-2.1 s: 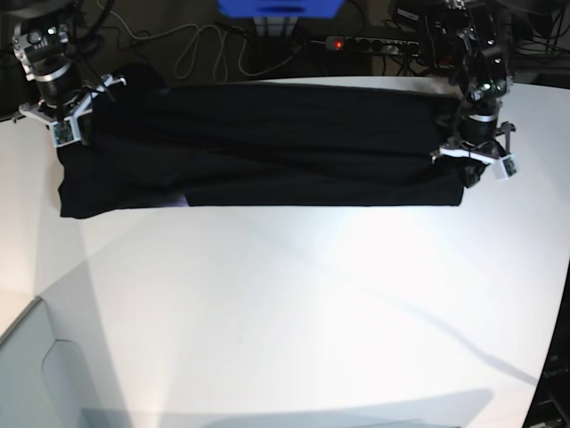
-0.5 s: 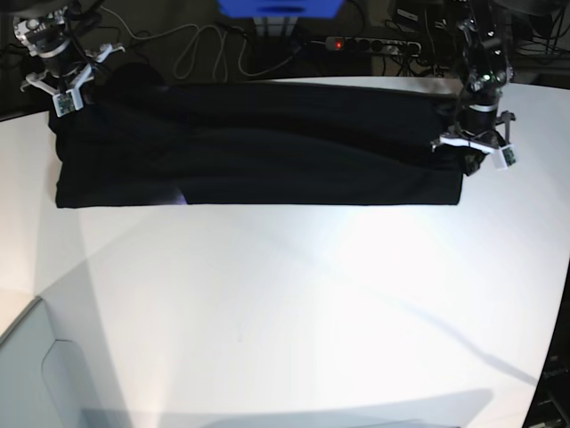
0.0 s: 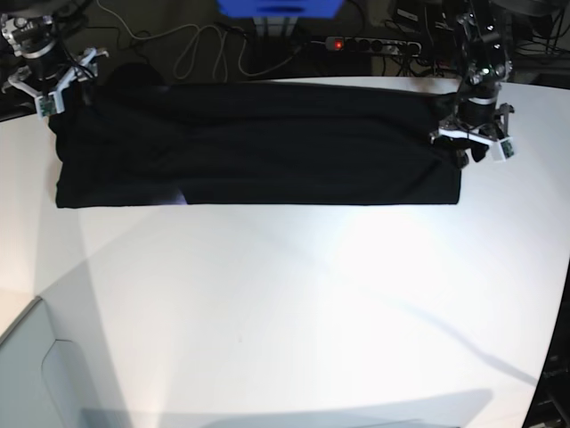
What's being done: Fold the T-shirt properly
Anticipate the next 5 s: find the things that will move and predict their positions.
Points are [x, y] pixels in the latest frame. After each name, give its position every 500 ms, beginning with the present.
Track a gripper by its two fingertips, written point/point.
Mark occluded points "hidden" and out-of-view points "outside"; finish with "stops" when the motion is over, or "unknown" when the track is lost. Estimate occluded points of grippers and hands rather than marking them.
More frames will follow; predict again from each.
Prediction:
black T-shirt with sun print: [254, 145] [254, 145] [254, 145] [255, 149] [257, 153] [245, 166] [214, 167] [205, 167] [199, 167] [196, 167] [194, 167]
robot's left gripper: [487, 159]/[472, 166] [492, 150]/[459, 167] [485, 140]/[452, 158] [469, 144]/[462, 149] [471, 146]/[468, 147] [428, 180]/[425, 181] [310, 187]/[306, 187] [247, 188]/[244, 187] [236, 196]/[233, 195] [216, 186]/[213, 184] [219, 194]/[208, 188]
robot's right gripper: [79, 109]/[44, 117] [91, 122]/[55, 129] [110, 124]/[76, 131] [110, 134]/[78, 140] [109, 150]/[78, 156] [117, 157]/[85, 166] stops

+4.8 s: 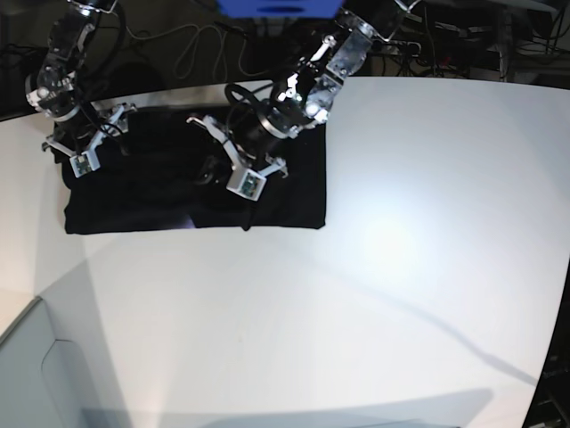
black T-shirt with sun print: [194, 167] [193, 166] [192, 166] [191, 166] [191, 166] [192, 166] [192, 167] [192, 169] [208, 169] [243, 172] [266, 169]
robot's left gripper: [215, 189]/[212, 188] [208, 184]/[190, 174] [294, 217]/[273, 212] [226, 220]/[207, 213] [280, 250]/[259, 245] [440, 199]/[424, 204] [444, 192]/[429, 198] [442, 180]/[426, 186] [440, 176]/[424, 182] [386, 177]/[371, 181] [377, 183]/[362, 188]
robot's right gripper: [118, 157]/[86, 167] [118, 157]/[86, 167] [116, 158]/[84, 168] [102, 174]/[67, 187] [69, 182]/[34, 188] [69, 178]/[37, 179] [77, 182]/[49, 181] [68, 188]/[65, 188] [98, 209]/[95, 210] [214, 206]/[210, 209] [274, 185]/[271, 188]

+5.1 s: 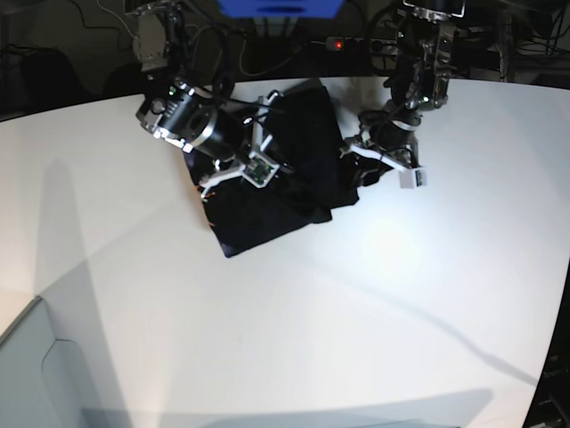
black T-shirt with sun print: [270, 168] [275, 164] [277, 162] stops
robot's left gripper: [377, 184]/[362, 188] [379, 182]/[363, 186] [384, 170]/[369, 174] [467, 144]/[452, 151] [478, 145]/[464, 153] [478, 145]/[464, 153] [498, 140]/[484, 148] [497, 135]/[483, 144] [502, 129]/[489, 138] [499, 121]/[485, 130] [500, 130]/[486, 139]
robot's right gripper: [282, 184]/[279, 187] [318, 176]/[315, 179] [302, 177]/[300, 180] [302, 183]/[271, 217] [267, 158]/[257, 168] [318, 104]/[312, 117] [299, 167]/[291, 180] [339, 141]/[332, 153] [341, 162]/[335, 175] [336, 176]/[328, 186] [328, 196]/[319, 206]

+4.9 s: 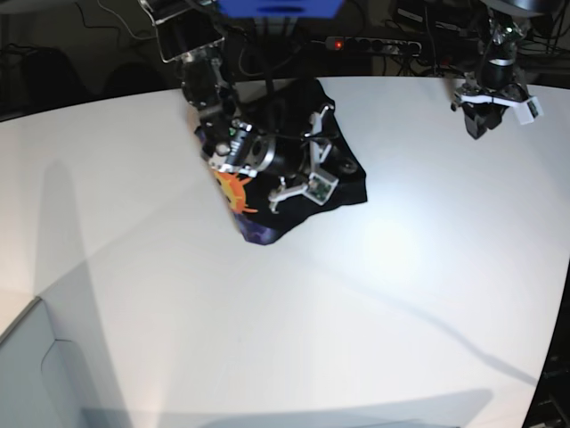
black T-shirt with sun print: [281, 160] [281, 160] [277, 160] [277, 160] [275, 160] [275, 160] [275, 160] [275, 160] [275, 160] [274, 164] [276, 177]
robot's left gripper: [500, 125]/[486, 134] [496, 128]/[482, 137] [496, 123]/[482, 132] [495, 116]/[481, 125] [495, 113]/[481, 122] [495, 121]/[481, 130] [496, 123]/[482, 132] [465, 124]/[443, 136] [360, 135]/[334, 141] [347, 139]/[344, 140] [354, 170]/[351, 170]
robot's right gripper: [346, 183]/[338, 193] [252, 230]/[252, 231] [232, 226]/[231, 226] [247, 244]/[246, 245] [207, 256]/[207, 257] [218, 186]/[217, 186] [224, 155]/[223, 155] [199, 169]/[198, 169] [162, 158]/[161, 158] [146, 156]/[145, 156] [95, 154]/[95, 155]

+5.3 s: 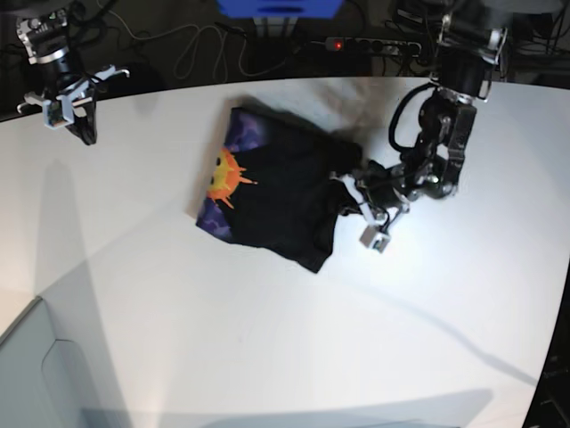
black T-shirt with sun print: [279, 187] [233, 183] [196, 178] [191, 173] [195, 172] [196, 185] stops
robot's left gripper: [346, 209]/[343, 208] [262, 233]/[260, 230] [213, 236]/[213, 233] [205, 243]/[204, 229] [214, 291]/[205, 259] [220, 292]/[208, 258] [226, 309]/[208, 278] [462, 289]/[430, 284] [524, 154]/[497, 161] [510, 117]/[487, 122] [468, 48]/[468, 48]
robot's right gripper: [81, 147]/[80, 147] [69, 131]/[69, 131] [65, 116]/[64, 116] [69, 108]/[68, 108] [69, 108]/[69, 108] [70, 104]/[69, 105] [71, 99]/[70, 99] [80, 123]/[79, 123] [107, 138]/[106, 138] [116, 138]/[115, 138] [111, 38]/[110, 39]

